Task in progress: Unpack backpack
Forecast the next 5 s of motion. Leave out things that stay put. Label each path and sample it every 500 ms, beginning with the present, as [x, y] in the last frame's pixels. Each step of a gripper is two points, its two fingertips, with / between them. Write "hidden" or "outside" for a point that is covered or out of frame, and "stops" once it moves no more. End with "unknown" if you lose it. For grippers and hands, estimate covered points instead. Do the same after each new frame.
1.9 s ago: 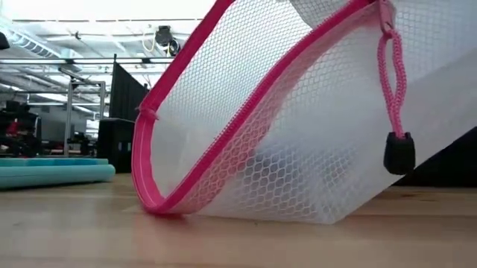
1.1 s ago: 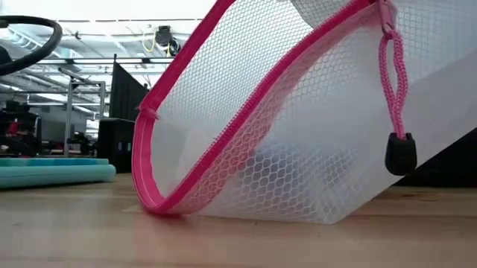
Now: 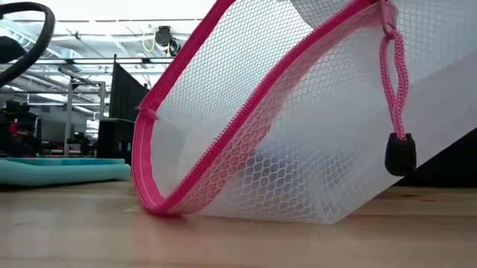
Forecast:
white mesh pouch with pink zipper: [306, 100] [306, 100] [306, 100] [306, 100] [306, 100] [305, 101] [305, 101] [303, 101] [305, 104] [313, 102] [318, 99]
teal phone case: [56, 171] [58, 170] [61, 166] [61, 157] [54, 126] [48, 77] [61, 49] [110, 11] [225, 42] [261, 97] [257, 136]
white packet: [242, 173] [242, 173] [242, 173] [242, 173] [242, 173] [242, 173] [242, 173] [242, 173] [250, 175] [252, 177] [247, 177]
left gripper: [0, 170]/[9, 157] [0, 177]/[36, 157] [9, 174]/[38, 154] [22, 164]/[40, 142] [27, 150]/[39, 128] outside outside outside [257, 10]/[267, 0] [261, 53]/[269, 39] [235, 70]/[252, 56]

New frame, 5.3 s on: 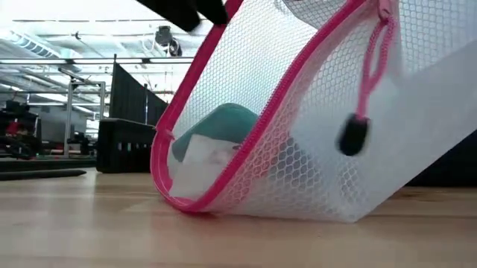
white mesh pouch with pink zipper: [316, 100] [316, 100] [316, 100] [319, 99] [316, 99] [307, 100] [304, 100] stops
teal phone case: [252, 147] [252, 147] [252, 147] [272, 144] [271, 141] [246, 142] [242, 145] stops
lavender snack packet: [295, 164] [295, 164] [295, 164] [310, 160] [301, 161] [267, 165] [255, 164] [249, 164] stops
white packet: [242, 176] [242, 176] [242, 179] [253, 182] [255, 186] [244, 191] [241, 192] stops
left gripper: [191, 31]/[224, 24] [43, 91]/[142, 97] [176, 154]/[204, 150] [135, 176]/[244, 176] [66, 144]/[262, 159] [33, 94]/[211, 116] [12, 114]/[91, 117] [0, 134]/[24, 130] [0, 110]/[25, 109] [1, 104]/[26, 104] [2, 141]/[32, 139]

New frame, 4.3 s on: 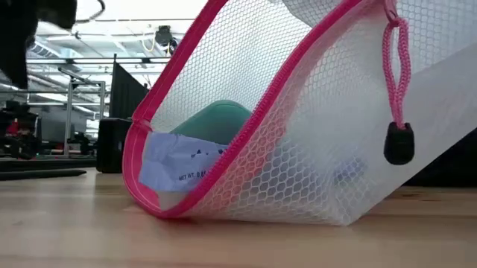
white mesh pouch with pink zipper: [303, 102] [303, 102] [303, 102] [303, 102] [303, 102] [303, 102] [303, 102] [307, 98] [312, 94] [318, 89] [318, 88]
teal phone case: [241, 146] [241, 146] [241, 146] [241, 146] [241, 146] [241, 146] [241, 146] [245, 144] [250, 141] [255, 138] [255, 138]
black pen: [34, 175] [34, 175] [34, 175] [34, 175] [38, 175] [51, 135] [67, 66] hidden hidden hidden hidden
lavender snack packet: [250, 165] [250, 165] [250, 165] [250, 165] [250, 165] [249, 165] [248, 166] [243, 163] [236, 160] [229, 156] [227, 156]
white packet: [240, 195] [240, 195] [240, 195] [240, 195] [240, 195] [240, 195] [240, 195] [237, 193] [232, 190] [228, 187] [227, 186]
left gripper: [0, 89]/[24, 89] [2, 127]/[29, 125] [3, 164]/[35, 161] [18, 179]/[41, 176] [35, 179]/[46, 176] [52, 136]/[60, 137] [73, 65]/[80, 73] [132, 46]/[133, 59] [201, 41]/[195, 58] [270, 35]/[257, 57] [212, 74]/[205, 86]

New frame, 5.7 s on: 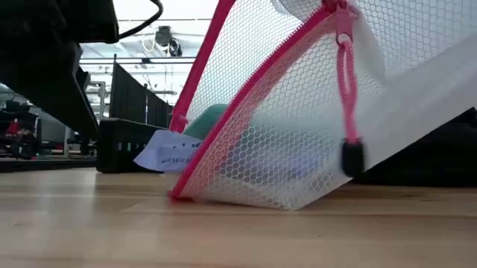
teal phone case: [253, 138] [253, 138] [254, 140] [255, 141] [255, 141] [255, 141] [259, 142] [259, 142] [259, 142] [271, 135] [268, 139]
lavender snack packet: [227, 156] [227, 156] [231, 157] [235, 159] [235, 159] [236, 159] [246, 158] [247, 158] [260, 157] [273, 154] [261, 154]
white packet: [227, 186] [227, 186] [234, 188] [240, 189] [240, 189] [240, 189] [240, 189] [240, 189] [240, 189] [243, 188] [236, 188]
left gripper: [94, 138]/[100, 135] [120, 158]/[130, 154] [140, 161]/[150, 157] [120, 143]/[129, 138] [116, 138]/[123, 132] [156, 147]/[164, 140] [209, 132]/[215, 123] [144, 119]/[151, 111] [183, 174]/[191, 169] [235, 148]/[244, 139] [173, 178]/[182, 171]

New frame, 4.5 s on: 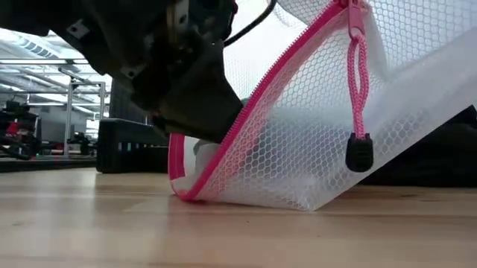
white mesh pouch with pink zipper: [315, 89] [315, 89] [310, 88] [304, 88] [299, 88] [306, 91] [304, 93] [298, 97] [297, 106] stops
teal phone case: [272, 134] [268, 139] [259, 139] [249, 138] [242, 137] [260, 138] [257, 140] [257, 141] [276, 138] [279, 136] [282, 134]
lavender snack packet: [274, 153] [260, 154] [250, 153] [241, 153] [236, 153] [258, 156] [255, 159] [250, 161] [267, 160] [273, 158] [278, 157]
white packet: [243, 188] [236, 188] [220, 185] [203, 183] [191, 182] [219, 188] [215, 191] [189, 181] [204, 173] [220, 171] [230, 170]
left gripper: [240, 144]/[248, 136] [166, 182]/[176, 175] [155, 174]/[165, 167] [159, 156]/[169, 147] [166, 142]/[176, 132] [215, 131]/[224, 122] [227, 103]/[236, 93] [147, 62]/[155, 52] [115, 80]/[122, 73] [145, 129]/[152, 122] [155, 162]/[163, 155]

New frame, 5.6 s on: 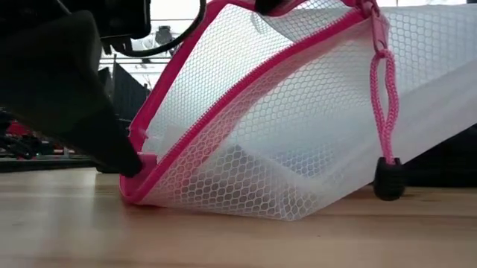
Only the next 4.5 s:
white mesh pouch with pink zipper: [297, 106] [309, 98] [313, 94] stops
teal phone case: [282, 134] [292, 130] [298, 127] [300, 132] stops
white packet: [230, 171] [241, 169] [250, 170] [253, 168] [250, 168] [251, 168] [255, 166] [247, 167] stops
left gripper: [132, 176]/[142, 167] [167, 176]/[176, 166] [210, 162]/[220, 153] [187, 147]/[197, 138] [149, 112]/[158, 105] [160, 171]/[169, 162] [200, 155]/[209, 147] [187, 153]/[197, 144] [183, 157]/[193, 149] [179, 162]/[189, 153]

